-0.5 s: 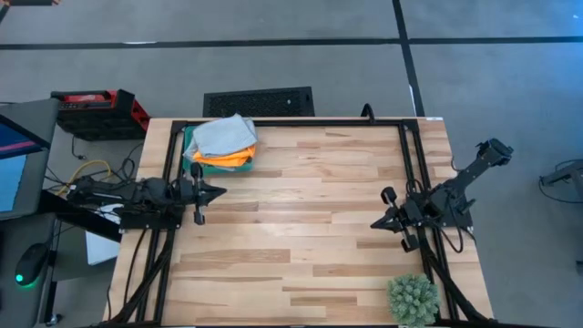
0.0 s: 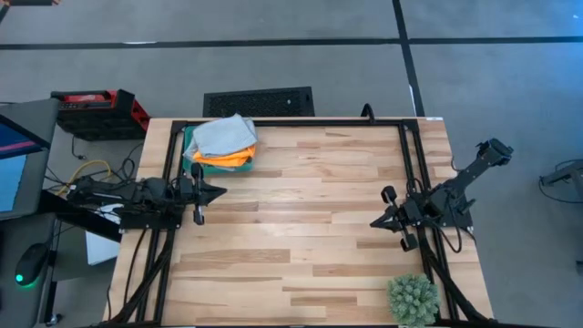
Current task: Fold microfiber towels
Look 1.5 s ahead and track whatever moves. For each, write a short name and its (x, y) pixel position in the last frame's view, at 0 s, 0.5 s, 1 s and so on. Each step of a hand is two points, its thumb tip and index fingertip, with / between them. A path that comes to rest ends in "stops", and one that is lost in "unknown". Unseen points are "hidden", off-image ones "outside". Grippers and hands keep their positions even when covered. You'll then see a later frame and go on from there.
human hand: outside outside (32, 290)/(9, 273) (43, 266)/(25, 251)

